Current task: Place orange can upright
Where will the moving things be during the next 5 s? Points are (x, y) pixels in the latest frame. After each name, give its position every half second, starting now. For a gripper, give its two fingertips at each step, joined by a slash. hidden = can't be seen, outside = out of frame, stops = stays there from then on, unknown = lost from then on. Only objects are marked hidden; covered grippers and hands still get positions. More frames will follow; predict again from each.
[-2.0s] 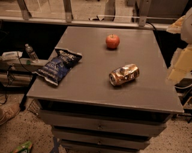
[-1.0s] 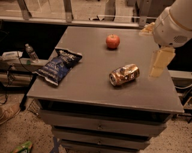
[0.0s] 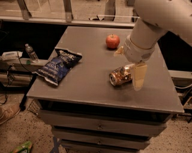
orange can: (124, 75) (124, 75) (124, 75) (125, 78) (127, 73) (129, 66) (129, 59) (131, 57) (134, 56) (138, 55) (141, 54)
robot gripper: (137, 90)/(114, 55) (135, 93)/(112, 62) (133, 94)/(112, 67) (126, 90)/(116, 74) (125, 85)/(117, 69) (125, 78)/(119, 61) (123, 71)/(119, 53) (123, 67)/(122, 50) (124, 64)/(126, 48) (126, 62)/(131, 46) (129, 60)/(136, 44)

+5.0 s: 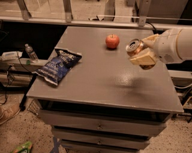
orange can: (141, 54) (139, 55) (137, 56) (135, 58) (132, 60) (131, 61) (130, 64) (129, 65) stops
robot gripper: (129, 60)/(136, 44) (127, 59)/(137, 45) (126, 59)/(137, 46) (124, 59)/(135, 48) (122, 59)/(134, 50) (121, 60)/(133, 53) (120, 62)/(133, 56) stops

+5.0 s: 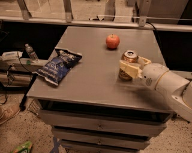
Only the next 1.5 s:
robot gripper: (119, 62)/(131, 56) (117, 64)/(135, 55) (112, 71)/(143, 54) (124, 69)/(160, 51)

